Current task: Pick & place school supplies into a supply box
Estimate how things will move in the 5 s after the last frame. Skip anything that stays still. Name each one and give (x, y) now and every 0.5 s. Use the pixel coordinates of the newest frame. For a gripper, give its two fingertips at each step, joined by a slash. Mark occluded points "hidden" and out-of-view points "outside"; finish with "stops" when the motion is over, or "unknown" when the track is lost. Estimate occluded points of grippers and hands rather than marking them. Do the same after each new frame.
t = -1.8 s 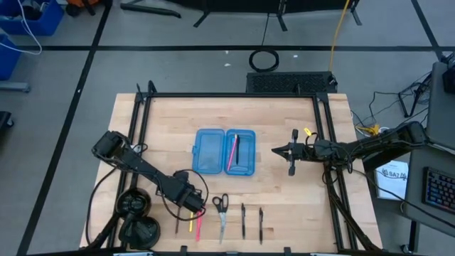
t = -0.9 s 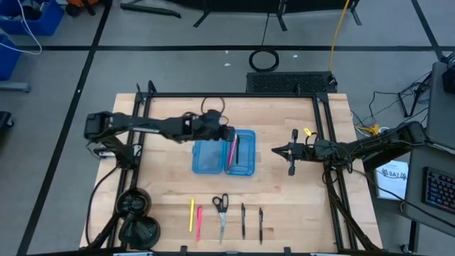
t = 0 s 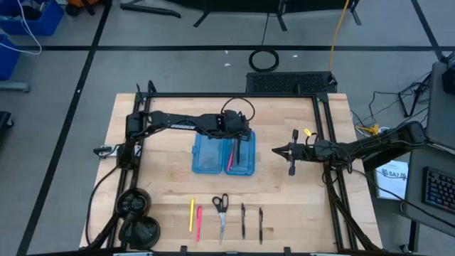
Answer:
robot's left gripper: (237, 129)/(237, 129) (236, 134)/(237, 135) (235, 135)/(237, 136) (236, 134)/(242, 136) (232, 122)/(234, 127) (216, 124)/(217, 124) (206, 147)/(206, 147) (197, 148)/(197, 148) (184, 151)/(184, 151) (182, 142)/(182, 144) (183, 138)/(183, 140)
robot's right gripper: (272, 149)/(272, 149) (272, 148)/(272, 148) (272, 148)/(272, 148) (272, 148)/(272, 148) (272, 154)/(272, 154) (272, 155)/(272, 155) (272, 154)/(272, 154) (272, 155)/(272, 155) (273, 153)/(273, 153) (263, 152)/(263, 152) (250, 197)/(250, 197)

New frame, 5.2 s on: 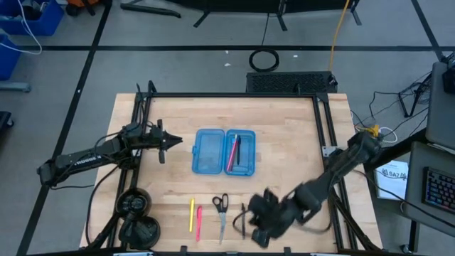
black pen: hidden (261, 225) hidden hidden hidden (262, 225) (261, 226) (254, 217) hidden hidden hidden
robot's right gripper: (249, 224)/(249, 224) (250, 248)/(251, 247) (254, 233)/(260, 230) (258, 232)/(265, 229) (267, 224)/(274, 221) (273, 221)/(275, 219) (269, 219)/(270, 219) (260, 207)/(260, 206) (252, 214)/(252, 214) (258, 224)/(258, 224) (252, 226)/(254, 223)

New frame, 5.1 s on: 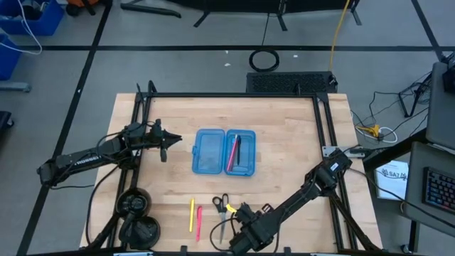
robot's right gripper: (250, 225)/(256, 219) (259, 222)/(264, 215) (262, 221)/(264, 217) (260, 214)/(261, 213) (251, 188)/(252, 187) (240, 153)/(241, 152) (239, 148)/(240, 148) (240, 151)/(241, 151) (234, 150)/(235, 150) (231, 153)/(232, 153) (228, 152)/(230, 152)

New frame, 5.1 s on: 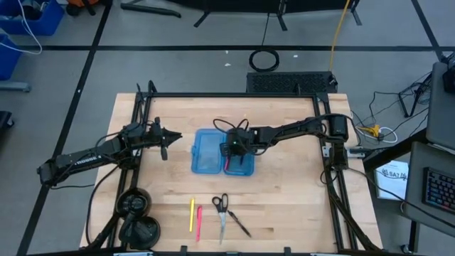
robot's left gripper: (182, 134)/(182, 136) (182, 135)/(182, 136) (182, 131)/(182, 133) (182, 128)/(183, 129) (179, 125)/(180, 126) (179, 119)/(180, 120) (200, 140)/(201, 141) (196, 173)/(198, 174) (188, 195)/(189, 195) (187, 213)/(188, 214) (192, 218)/(194, 219)
robot's right gripper: (226, 152)/(229, 151) (225, 148)/(227, 148) (243, 147)/(244, 145) (263, 139)/(263, 139) (272, 139)/(272, 139) (274, 147)/(274, 147) (276, 144)/(276, 144) stops

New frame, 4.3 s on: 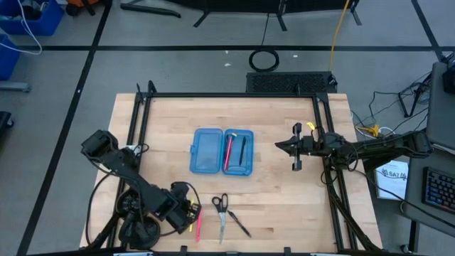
yellow highlighter: (191, 215) (191, 215) (191, 215) (191, 215) (194, 208) (196, 202) (205, 188) (230, 151) (235, 147) stops
robot's left gripper: (186, 205)/(188, 206) (189, 219)/(190, 220) (189, 218)/(193, 220) (185, 215)/(194, 219) (184, 217)/(192, 221) (187, 216)/(188, 217) (201, 192)/(202, 193) (237, 154)/(237, 155) (237, 153)/(238, 153) (233, 153)/(234, 153) (235, 154)/(240, 155)

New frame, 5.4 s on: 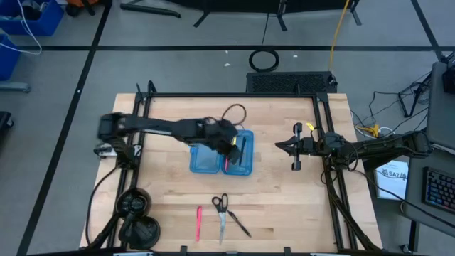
robot's left gripper: (238, 152)/(241, 155) (209, 139)/(210, 145) (213, 133)/(213, 133) (189, 135)/(189, 136) (186, 148)/(186, 148) (186, 146)/(186, 147) (186, 142)/(186, 144) stops
robot's right gripper: (276, 144)/(276, 144) (277, 142)/(277, 142) (276, 143)/(276, 143) (273, 149)/(273, 149) (273, 145)/(273, 145) (268, 138)/(268, 138) (246, 170)/(246, 170) (237, 211)/(237, 211) (236, 224)/(238, 219) (235, 232)/(241, 224) (242, 229)/(246, 222)

